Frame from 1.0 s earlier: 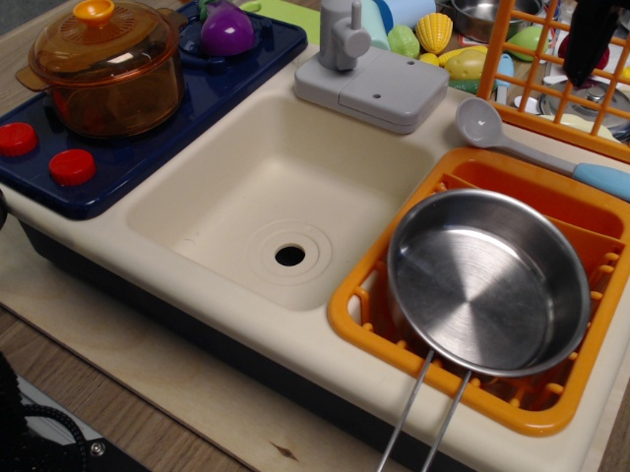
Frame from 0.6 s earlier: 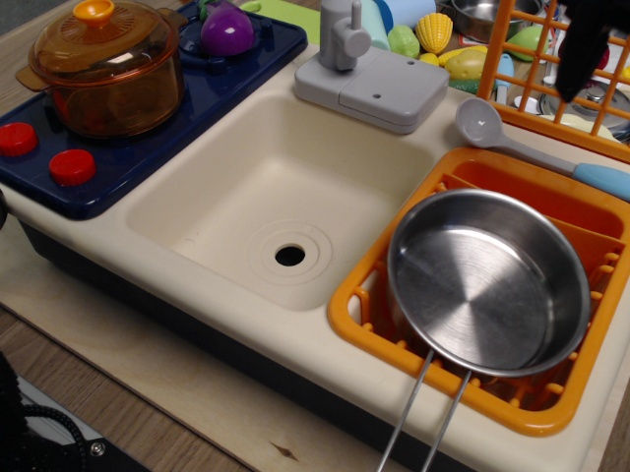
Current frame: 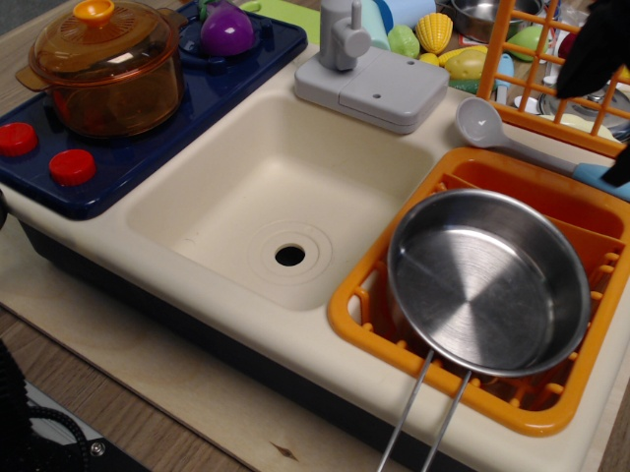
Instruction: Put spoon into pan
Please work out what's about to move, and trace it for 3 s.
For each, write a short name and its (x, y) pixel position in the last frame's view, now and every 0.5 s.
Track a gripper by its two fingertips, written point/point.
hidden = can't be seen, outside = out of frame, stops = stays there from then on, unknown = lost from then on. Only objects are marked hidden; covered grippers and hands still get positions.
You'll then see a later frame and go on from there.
gray spoon with blue handle: (544, 155) (544, 155) (544, 155) (545, 153) (550, 139) (561, 137) (581, 92)
black robot gripper: (559, 96)/(607, 183) (493, 82)/(529, 158) (449, 75)/(478, 145) (431, 101)/(459, 158) (440, 125)/(458, 147) (448, 137)/(464, 152) (480, 96)/(498, 115)

